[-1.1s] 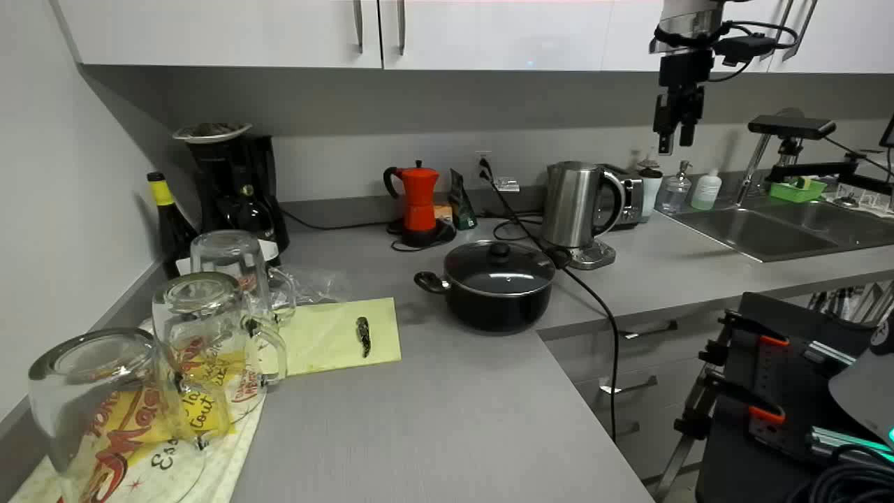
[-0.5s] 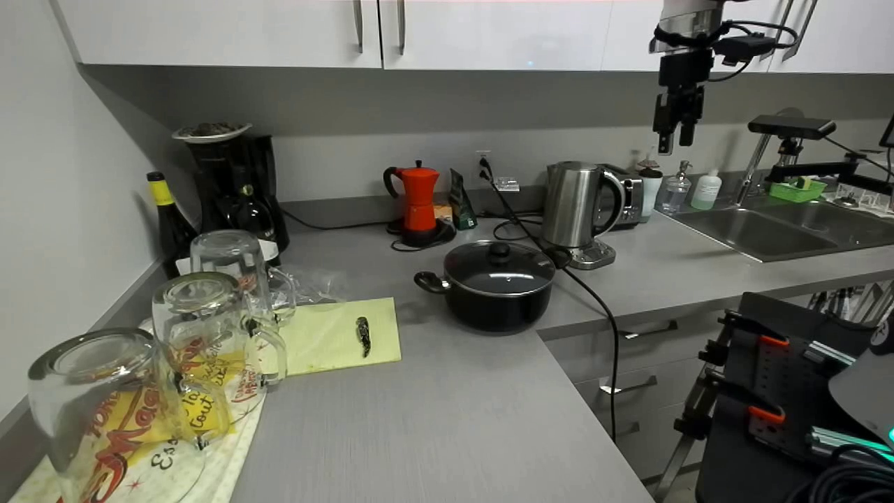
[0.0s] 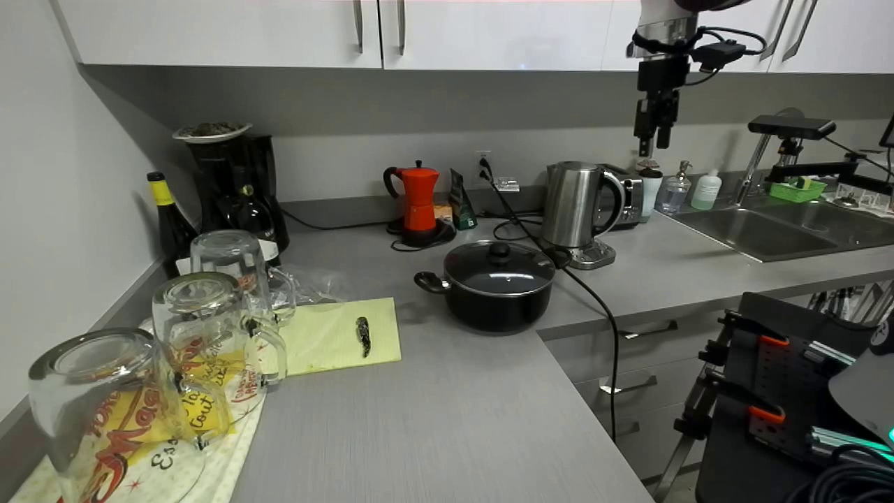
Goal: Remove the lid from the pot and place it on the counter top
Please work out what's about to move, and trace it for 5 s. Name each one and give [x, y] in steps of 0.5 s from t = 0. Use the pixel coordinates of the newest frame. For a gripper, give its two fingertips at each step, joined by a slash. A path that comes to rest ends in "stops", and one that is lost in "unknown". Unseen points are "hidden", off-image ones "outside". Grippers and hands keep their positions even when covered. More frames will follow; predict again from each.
gripper: [662, 147]/[645, 159] [615, 153]/[605, 166] [573, 165]/[570, 180] [534, 179]/[535, 195] [504, 193]/[507, 209] [493, 209]/[499, 226] [489, 221]/[496, 237] [494, 233]/[502, 249] [496, 244]/[505, 259] [498, 247]/[502, 256] [497, 242]/[502, 251]

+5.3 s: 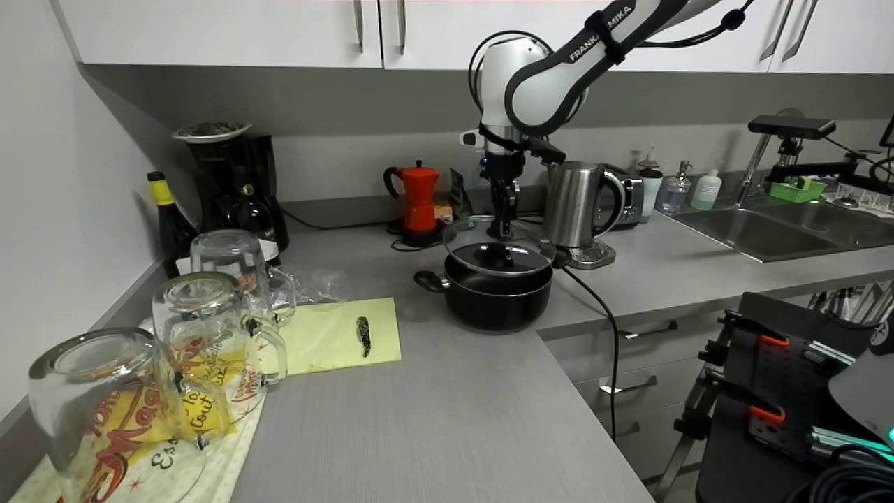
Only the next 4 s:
glass pot lid with black knob: [499, 243] [495, 257] [492, 272] [489, 287] [498, 324] [506, 361] [512, 388] [505, 398] [496, 396]
gripper: [499, 225]/[505, 234] [496, 202]/[504, 213] [479, 221]/[493, 234] [481, 262]/[502, 273] [490, 298]/[517, 308] [489, 332]/[518, 341] [499, 363]/[527, 368] [490, 373]/[517, 377] [475, 365]/[508, 369]

